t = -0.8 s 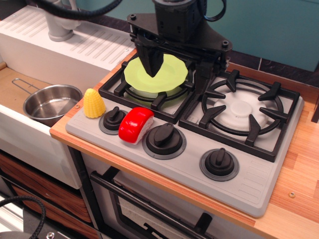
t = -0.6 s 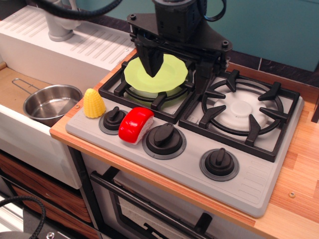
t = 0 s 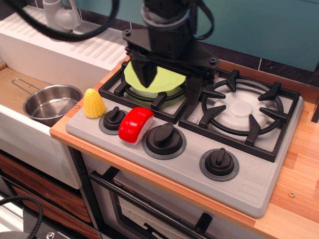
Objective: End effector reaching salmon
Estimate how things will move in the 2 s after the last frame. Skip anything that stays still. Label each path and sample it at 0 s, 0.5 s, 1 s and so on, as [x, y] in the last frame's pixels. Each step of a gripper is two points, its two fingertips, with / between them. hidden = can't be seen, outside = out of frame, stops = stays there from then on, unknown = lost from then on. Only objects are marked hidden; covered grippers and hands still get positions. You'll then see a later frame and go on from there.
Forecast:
black robot gripper: [147, 88]/[190, 104] [136, 83]/[176, 99] [129, 83]/[166, 101] [123, 89]/[158, 107] [118, 99]/[152, 117]

